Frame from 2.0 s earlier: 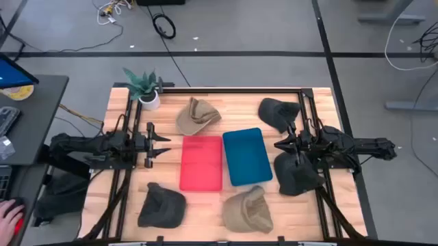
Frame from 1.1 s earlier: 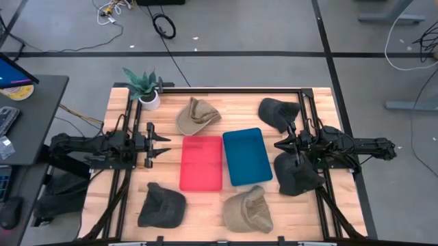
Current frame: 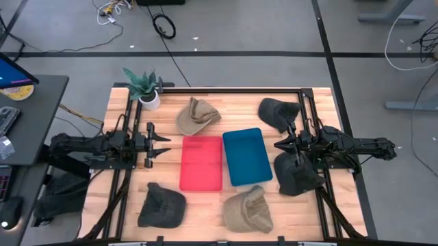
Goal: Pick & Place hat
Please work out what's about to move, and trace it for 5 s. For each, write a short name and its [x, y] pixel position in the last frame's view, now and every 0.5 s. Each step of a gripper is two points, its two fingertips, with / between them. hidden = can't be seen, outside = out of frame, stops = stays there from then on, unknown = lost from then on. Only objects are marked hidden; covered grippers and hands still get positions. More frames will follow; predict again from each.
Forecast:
robot's right gripper: [275, 146]/[274, 145] [275, 146]/[274, 145] [275, 146]/[274, 144] [275, 146]/[274, 145] [275, 146]/[274, 145] [275, 146]/[274, 145] [275, 146]/[274, 144] [276, 144]/[276, 143] [291, 135]/[291, 133] [311, 124]/[311, 122] [332, 117]/[332, 115]

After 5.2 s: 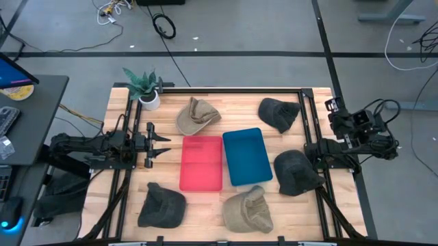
robot's right gripper: [335, 116]/[334, 114] [327, 109]/[327, 107] [301, 93]/[301, 92] [291, 91]/[292, 90] [289, 90]/[290, 89] [287, 96]/[288, 96] [283, 101]/[284, 101] [280, 97]/[281, 97] [262, 97]/[263, 96] [260, 95]/[261, 95] [257, 98]/[264, 93]

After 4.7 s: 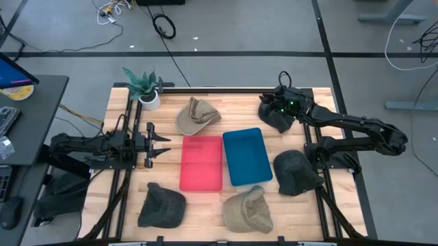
black cap: [279, 114] [279, 114] [279, 114] [279, 114] [278, 114] [278, 114] [277, 114] [277, 113] [278, 113] [279, 112] [276, 101]
robot's right gripper: [259, 96]/[262, 94] [256, 95]/[264, 89] [265, 92]/[275, 91] [274, 101]/[286, 103] [272, 109]/[284, 110] [272, 111]/[284, 112] [270, 110]/[282, 110] [270, 111]/[281, 111] [275, 111]/[276, 111] [276, 110]/[276, 110] [277, 100]/[277, 100]

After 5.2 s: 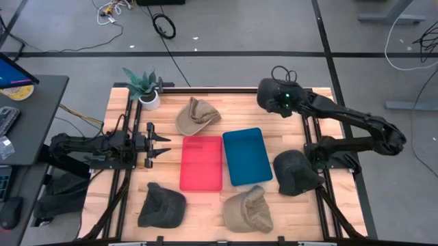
black cap: [275, 96] [263, 112] [251, 128] [245, 149] [245, 160] [245, 162] stops
robot's right gripper: [274, 96]/[274, 96] [262, 104]/[262, 104] [256, 129]/[256, 129] [254, 155]/[254, 155] [253, 161]/[253, 161] [253, 164]/[253, 164] [250, 165]/[250, 165] [246, 165]/[245, 161] [246, 163]/[244, 155] [247, 160]/[245, 151] [251, 155]/[249, 145]

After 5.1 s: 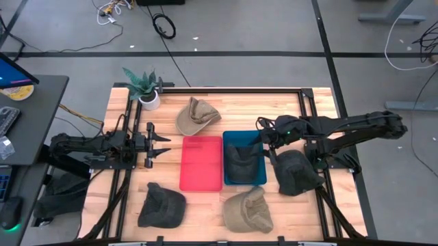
black cap: [297, 173] [297, 173] [297, 173] [297, 173] [297, 173] [297, 173] [297, 173] [297, 173] [297, 173] [292, 172] [277, 163]
robot's right gripper: [252, 155]/[249, 145] [254, 156]/[252, 146] [262, 160]/[261, 151] [278, 169]/[278, 161] [286, 179]/[286, 171] [291, 186]/[291, 177] [294, 184]/[293, 175] [295, 177]/[295, 167] [294, 177]/[294, 169] [294, 172]/[294, 172] [287, 161]/[287, 161]

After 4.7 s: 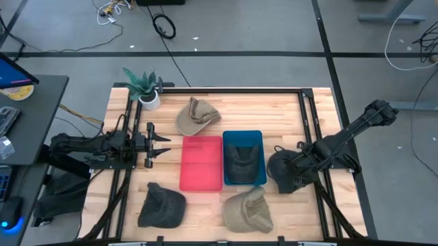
black cap: [289, 171] [269, 158] [249, 150] [241, 150] stops
robot's right gripper: [292, 168]/[292, 168] [279, 155]/[280, 155] [256, 141]/[256, 141] [246, 149]/[246, 149] [249, 149]/[249, 149] [245, 152]/[245, 152] [244, 154]/[246, 149] [243, 156]/[244, 147] [243, 154]/[240, 145] [239, 154]/[237, 146] [241, 149]/[241, 148]

